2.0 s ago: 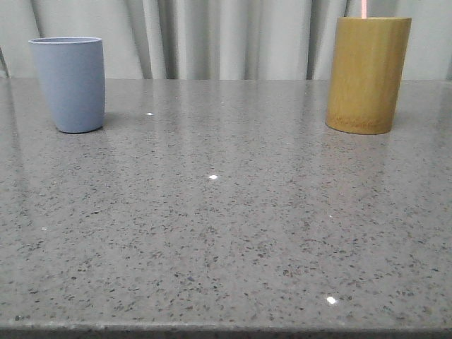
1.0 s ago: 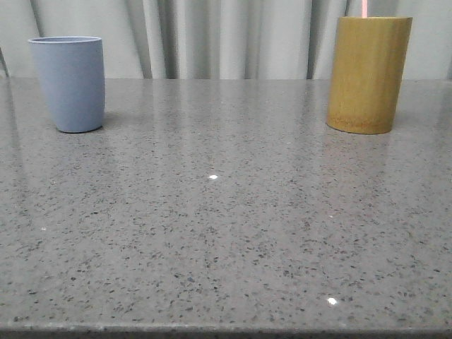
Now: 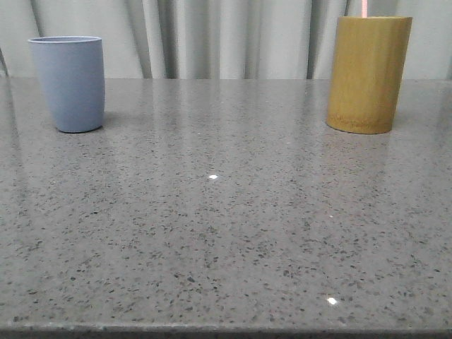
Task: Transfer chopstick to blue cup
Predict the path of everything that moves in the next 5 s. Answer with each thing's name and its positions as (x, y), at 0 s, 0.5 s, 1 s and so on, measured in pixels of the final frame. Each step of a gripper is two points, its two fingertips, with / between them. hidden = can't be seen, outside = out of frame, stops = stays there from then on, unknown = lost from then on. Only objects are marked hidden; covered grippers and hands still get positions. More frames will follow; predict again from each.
blue cup: (71, 84) (71, 84) (71, 84) (71, 84) (71, 84) (107, 78) (152, 71) (197, 64) (213, 77) (224, 82) (224, 82)
left gripper: outside outside outside outside (13, 52)/(57, 48) (56, 55)/(90, 50) (110, 58)/(131, 53) (163, 61)/(172, 55) (182, 72)/(191, 68) (186, 42)/(208, 35) (186, 6)/(208, 0)

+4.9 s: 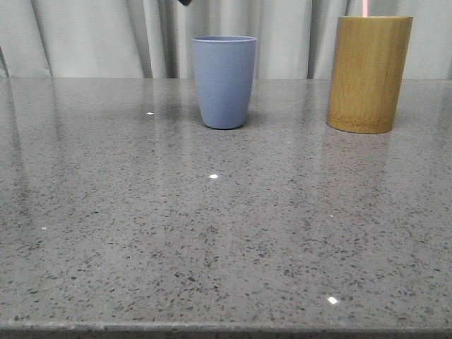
pink chopstick: (364, 35) (364, 35) (364, 35) (364, 35) (364, 35) (364, 35) (364, 35) (364, 35) (364, 28) (365, 7) hidden

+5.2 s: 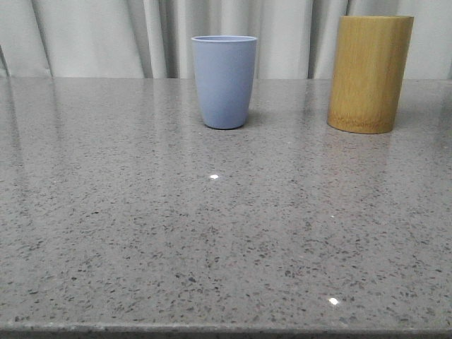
pink chopstick: hidden hidden (229, 14) (219, 31) (211, 34) (207, 35) stops

